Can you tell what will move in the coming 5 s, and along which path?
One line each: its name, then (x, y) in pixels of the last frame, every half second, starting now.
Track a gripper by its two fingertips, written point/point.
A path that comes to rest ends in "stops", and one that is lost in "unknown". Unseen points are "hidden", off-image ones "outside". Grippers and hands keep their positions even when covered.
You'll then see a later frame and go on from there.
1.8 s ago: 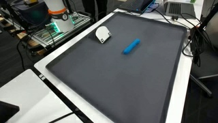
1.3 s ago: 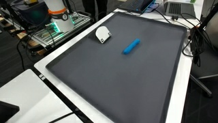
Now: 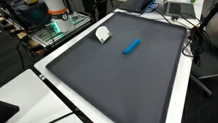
gripper: (100, 13)/(112, 7) (99, 16)/(111, 12) (98, 21)/(110, 19) (99, 27)/(110, 25) (99, 29)/(110, 28) (99, 29)/(110, 28) (99, 29)/(111, 27) (99, 27)/(110, 26) (98, 28)/(110, 27) (98, 29)/(109, 28) (98, 29)/(109, 29)

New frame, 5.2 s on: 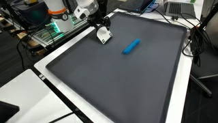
white dough scraper: (104, 35) (104, 35) (104, 35) (104, 35) (104, 35) (103, 35) (103, 35) (104, 32) (106, 25) (113, 14) (123, 8)
gripper: (98, 29)/(108, 29) (100, 30)/(107, 30) (102, 31)/(105, 31) (104, 30)/(105, 30) (101, 31)/(107, 31) (100, 32)/(106, 32) (104, 31)/(105, 31) (105, 30)/(106, 30) (106, 23)/(107, 23) (109, 11)/(110, 10) (121, 6)/(122, 6)

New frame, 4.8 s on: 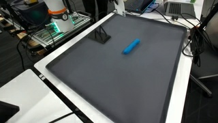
white dough scraper: (120, 7) (128, 10) (130, 11) (134, 13) (136, 20) (138, 27) (140, 31) (140, 32) (141, 35) (141, 35) (141, 37)
gripper: (116, 6)/(117, 5) (125, 10)/(125, 9) (126, 11)/(127, 10) (129, 12)/(130, 12) (134, 20)/(134, 20) (135, 27)/(135, 27) (135, 30)/(136, 29) (136, 32)/(137, 31) (137, 33)/(137, 33) (137, 34)/(138, 34) (137, 35)/(138, 35)

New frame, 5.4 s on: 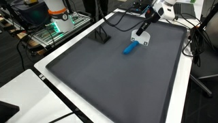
white dough scraper: (140, 38) (139, 37) (138, 37) (135, 37) (133, 36) (133, 36) (133, 36) (133, 36) (135, 36) (136, 36) (137, 34)
gripper: (137, 36)/(137, 36) (135, 37)/(136, 36) (134, 36)/(134, 36) (131, 36)/(132, 35) (128, 35)/(129, 35) (128, 35)/(129, 34) (129, 35)/(129, 34) (129, 35)/(129, 35) (130, 36)/(131, 36) (132, 35)/(133, 35) (133, 33)/(133, 32)

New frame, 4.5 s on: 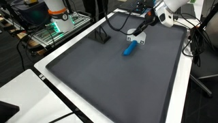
white dough scraper: (136, 37) (137, 34) (137, 33) (136, 32) (135, 33) (135, 35) (136, 38) (135, 39) (135, 40) (133, 39) (132, 39)
gripper: (132, 36)/(133, 35) (133, 33)/(133, 32) (133, 31)/(133, 30) (132, 29)/(132, 28) (130, 32)/(131, 31) (131, 34)/(131, 34) (131, 37)/(132, 36) (132, 38)/(132, 37) (130, 39)/(130, 38) stops

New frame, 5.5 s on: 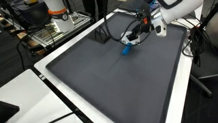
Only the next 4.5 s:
white dough scraper: (130, 39) (130, 39) (131, 39) (132, 40) (133, 38) (134, 35) (134, 32) (133, 34) (134, 38) (133, 40)
gripper: (126, 38)/(126, 37) (125, 38)/(126, 38) (127, 39)/(127, 38) (130, 42)/(132, 40) (133, 44)/(133, 44) (133, 42)/(134, 42) (135, 36)/(135, 36) (134, 38)/(134, 38) (134, 41)/(135, 41) (134, 44)/(134, 44)

